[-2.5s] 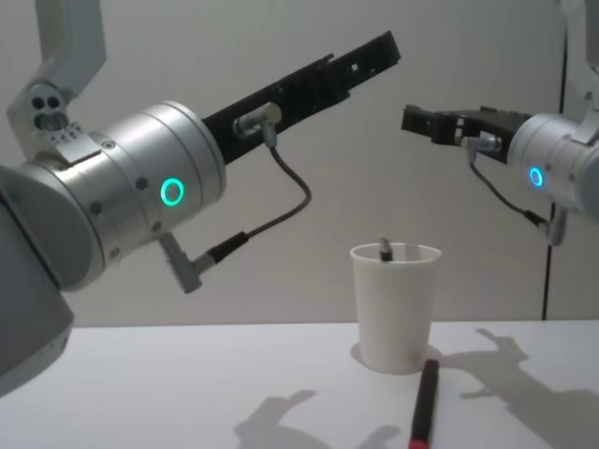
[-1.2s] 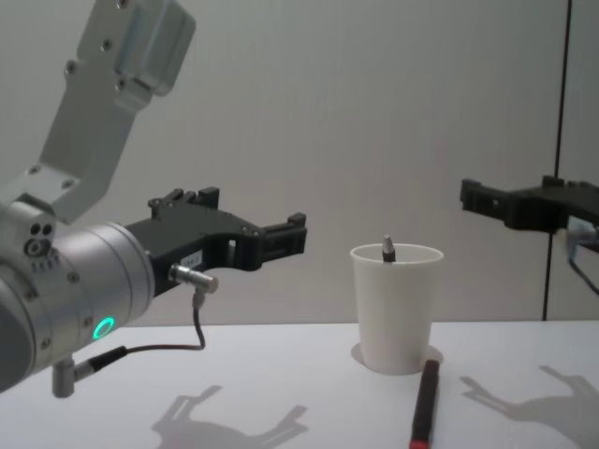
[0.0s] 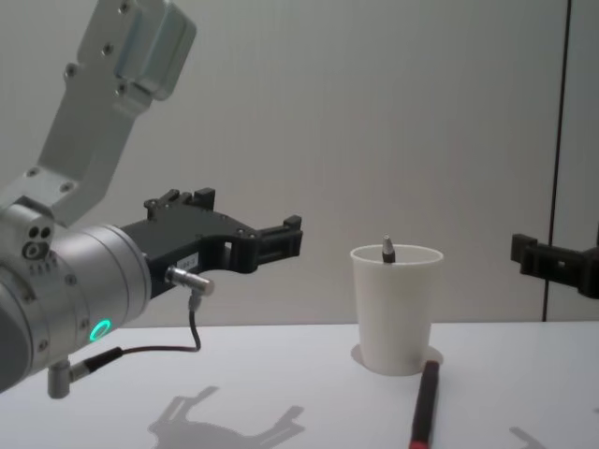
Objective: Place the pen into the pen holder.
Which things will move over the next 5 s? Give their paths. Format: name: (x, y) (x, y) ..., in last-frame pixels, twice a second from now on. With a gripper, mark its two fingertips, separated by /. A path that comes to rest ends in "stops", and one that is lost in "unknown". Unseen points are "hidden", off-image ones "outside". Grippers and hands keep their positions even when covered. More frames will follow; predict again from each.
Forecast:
right gripper: (517, 247)/(597, 235) (516, 252)/(597, 239) (501, 279)/(586, 268) (446, 319)/(526, 309) (395, 351)/(470, 336) (377, 368)/(448, 349) (376, 384)/(447, 363) (379, 391)/(446, 370) (381, 391)/(442, 373) (385, 391)/(437, 376) (389, 389)/(433, 377)

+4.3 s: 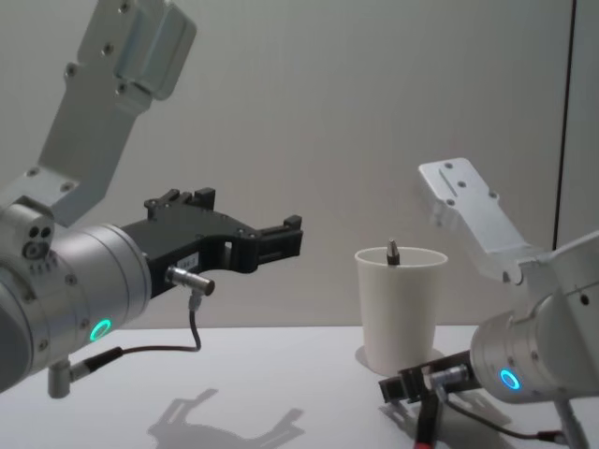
black marker with red ends: (429, 410) (430, 410) (427, 410) (424, 410) (433, 411) (447, 412) (456, 412) (465, 406) (486, 367) (505, 288) (506, 201)
white paper cup: (401, 310) (402, 310) (402, 310) (400, 310) (395, 308) (392, 307) (390, 307) (387, 305) (383, 304) (386, 305) (390, 306)
black pen with silver tip: (399, 302) (400, 302) (400, 302) (397, 302) (392, 301) (389, 300) (387, 299) (383, 298) (379, 296) (382, 298) (386, 298)
right gripper: (384, 391)/(439, 375) (387, 390)/(434, 377) (391, 389)/(431, 378) (394, 387)/(428, 379) (399, 385)/(426, 379) (403, 383)/(424, 378) (406, 383)/(423, 378) (413, 376)/(429, 371) (431, 337)/(448, 332) (450, 257)/(468, 252) (457, 168)/(476, 164)

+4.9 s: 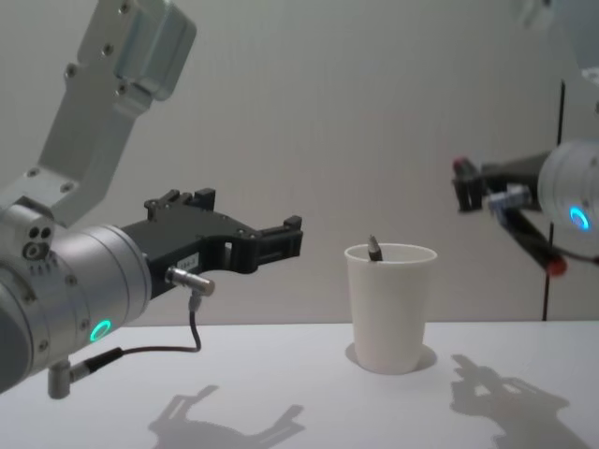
black marker with red ends: (509, 217) (494, 137) (470, 78) (443, 60) (422, 91) (409, 129) (400, 186) (390, 264) (393, 274) (397, 285) (398, 289)
right gripper: (458, 185)/(476, 181) (453, 100)/(474, 96) (439, 36)/(462, 31) (415, 15)/(439, 11) (396, 48)/(419, 43) (385, 84)/(407, 80) (371, 106)/(402, 100) (355, 124)/(401, 116) (355, 107)/(417, 95) (355, 89)/(433, 73) (381, 101)/(466, 81)

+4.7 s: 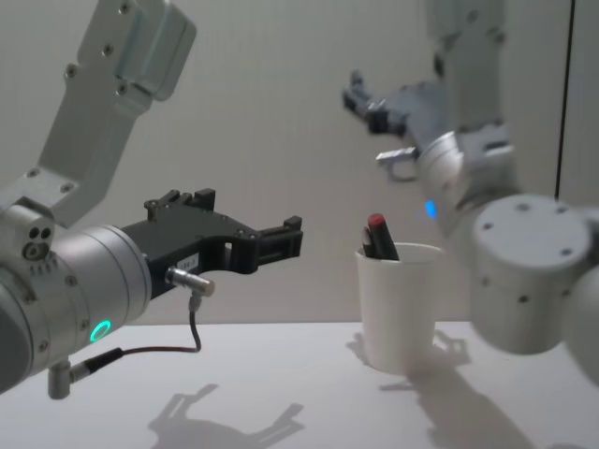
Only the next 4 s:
right gripper: (355, 82)/(440, 65) (399, 114)/(484, 92) (443, 146)/(529, 119) (488, 178)/(573, 146) (497, 193)/(582, 163) (508, 218)/(594, 196) (516, 242)/(597, 227) (517, 247)/(597, 234) (517, 247)/(597, 235)

